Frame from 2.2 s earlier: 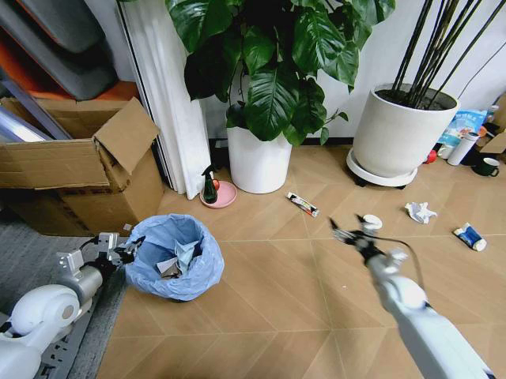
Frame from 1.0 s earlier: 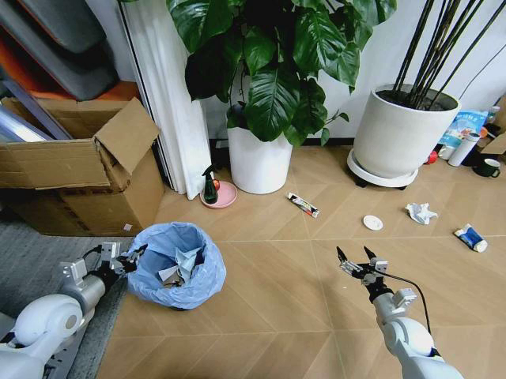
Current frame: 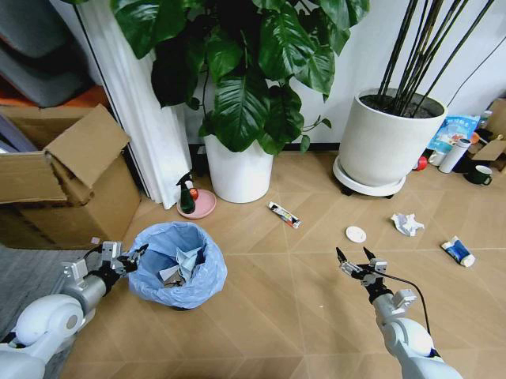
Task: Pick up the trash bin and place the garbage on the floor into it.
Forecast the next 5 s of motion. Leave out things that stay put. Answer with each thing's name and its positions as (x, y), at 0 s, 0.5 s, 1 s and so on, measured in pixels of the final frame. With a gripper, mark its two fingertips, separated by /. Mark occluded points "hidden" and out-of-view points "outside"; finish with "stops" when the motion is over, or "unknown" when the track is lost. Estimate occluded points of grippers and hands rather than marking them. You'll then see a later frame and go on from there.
long black and white wrapper: (285, 215) (273, 233) (261, 251) (250, 269) (250, 269) (250, 269) (250, 269) (250, 269) (250, 269) (251, 265) (248, 262)
round white plastic lid: (356, 235) (349, 256) (343, 278) (336, 300) (336, 299) (336, 299) hidden hidden hidden hidden hidden
crumpled white paper: (407, 224) (405, 245) (403, 266) (401, 287) stops
robot's right gripper: (362, 248)/(339, 249) (361, 248)/(338, 249) (359, 247)/(336, 249) (356, 244)/(333, 248) (331, 247)/(311, 258) (276, 254)/(261, 268) (264, 258)/(250, 271) (263, 262)/(249, 276) (264, 266)/(251, 278) (259, 270)/(253, 276) (256, 276)/(255, 276)

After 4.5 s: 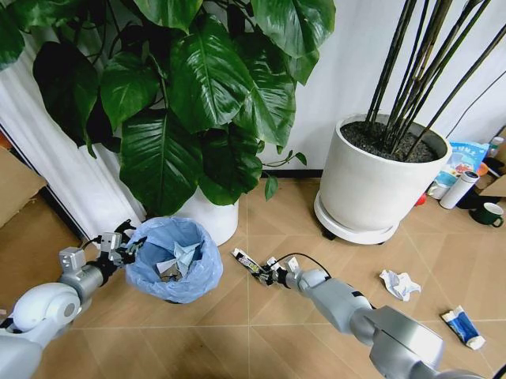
trash bin with blue liner: (174, 260) (178, 267) (184, 269) (192, 271) (204, 271) (213, 273) stops
long black and white wrapper: (251, 265) (248, 262) (269, 248) (290, 230) (299, 211) (285, 220) (243, 232) (223, 238) (217, 240) (216, 246) (217, 258)
robot's left gripper: (144, 239)/(144, 239) (148, 243)/(148, 243) (154, 242)/(154, 242) (164, 247)/(164, 247) (179, 244)/(179, 244) (191, 245)/(191, 245) (184, 246)/(185, 246) (187, 246)/(187, 246) stops
robot's right gripper: (259, 270)/(253, 276) (256, 276)/(255, 276) (283, 260)/(283, 260) (303, 240)/(303, 240) (318, 216)/(318, 216) (311, 226)/(311, 227) (255, 226)/(255, 227) (244, 234)/(244, 234) (236, 230)/(236, 230) (234, 234)/(236, 236) (230, 228)/(240, 244)

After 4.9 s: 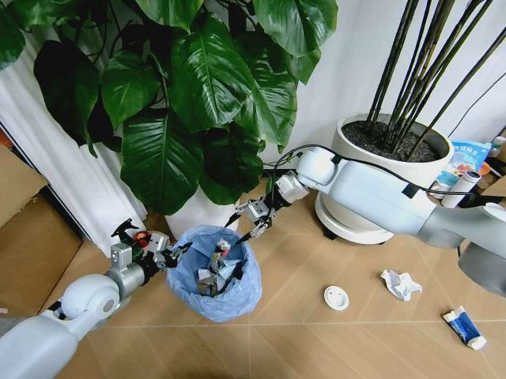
long black and white wrapper: (217, 259) (213, 254) (212, 251) (214, 250) (216, 249) (216, 249) (215, 248) (213, 247) (214, 247) (215, 248) (225, 252)
round white plastic lid: (336, 298) (336, 298) (336, 298) (336, 298) (336, 298) (335, 297) (333, 295) (329, 294) (332, 294) (334, 287) (327, 261)
robot's right gripper: (230, 229)/(239, 243) (236, 220)/(250, 249) (307, 199)/(292, 216) (331, 264)/(314, 278) (338, 285)/(320, 298) (338, 296)/(320, 308) (333, 296)/(315, 307) (327, 296)/(317, 302) (326, 300)/(324, 301) (326, 295)/(326, 295) (319, 271)/(319, 271)

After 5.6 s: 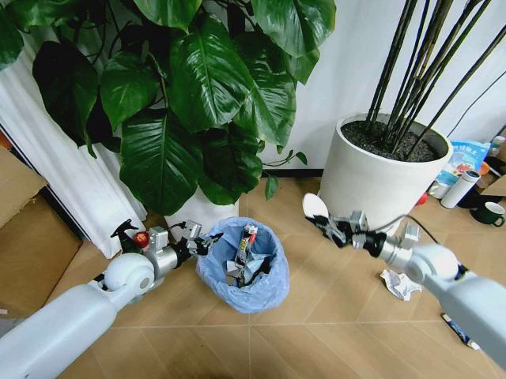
trash bin with blue liner: (243, 265) (247, 265) (249, 263) (249, 265) (248, 265) (249, 265) (238, 261) (221, 264) (216, 264) stops
long black and white wrapper: (246, 246) (250, 245) (252, 243) (252, 244) (251, 244) (251, 244) (239, 242) (223, 244) (217, 245) stops
round white plastic lid: (315, 208) (274, 213) (256, 229) (245, 247) (257, 239) (243, 280) hidden hidden hidden hidden hidden
robot's left gripper: (221, 235)/(221, 235) (225, 235)/(225, 235) (226, 234)/(227, 234) (226, 234)/(226, 234) (225, 234)/(225, 234) (226, 234)/(226, 234) (214, 233)/(215, 233) (197, 236)/(197, 236) (190, 236)/(190, 236) (190, 240)/(190, 240) (190, 240)/(190, 240)
robot's right gripper: (307, 216)/(307, 216) (269, 223)/(269, 223) (253, 241)/(253, 241) (248, 243)/(246, 252) (256, 235)/(251, 258) (257, 233)/(254, 264) (291, 206)/(281, 229) (352, 223)/(334, 237) (393, 251)/(370, 262) (408, 283)/(382, 290) (403, 293)/(376, 298)

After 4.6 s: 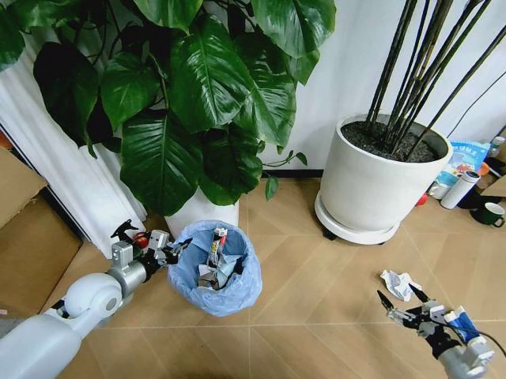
crumpled white paper: (401, 285) (401, 285) (388, 285) (375, 286) (365, 286) (356, 287) (351, 287) stops
robot's right gripper: (407, 286)/(380, 292) (402, 293)/(376, 298) (403, 293)/(377, 299) (404, 293)/(378, 298) (404, 292)/(378, 298) (405, 293)/(379, 298) (401, 287)/(376, 296) (387, 288)/(366, 300) (365, 270)/(347, 281) (352, 277)/(340, 284) (349, 279)/(347, 280)

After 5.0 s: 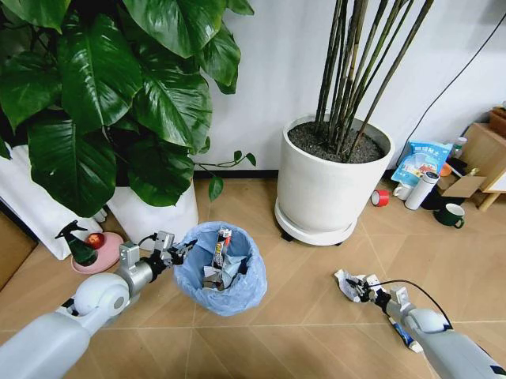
trash bin with blue liner: (220, 268) (222, 270) (237, 269) (251, 271) (253, 270) (256, 269) (253, 269) (244, 265) (229, 253) stops
long black and white wrapper: (221, 249) (223, 252) (238, 251) (254, 252) (256, 251) (259, 250) (255, 250) (246, 246) (232, 235) stops
crumpled white paper: (352, 285) (349, 276) (338, 240) (299, 228) (269, 246) (257, 255) (253, 265) (246, 268) (232, 257) stops
robot's left gripper: (195, 242)/(195, 242) (194, 246)/(194, 246) (221, 242)/(221, 242) (229, 241)/(229, 241) (232, 240)/(232, 240) (234, 239)/(234, 239) (233, 240)/(234, 240) (215, 235)/(215, 235) (206, 227)/(206, 228) stops
robot's right gripper: (349, 279)/(347, 280) (344, 273)/(344, 273) (342, 233)/(342, 233) (299, 223)/(299, 223) (266, 248)/(266, 248) (256, 245)/(255, 249) (259, 237)/(256, 256) (329, 212)/(313, 229) (412, 278)/(388, 289) (430, 316)/(404, 324) (424, 329)/(398, 334)

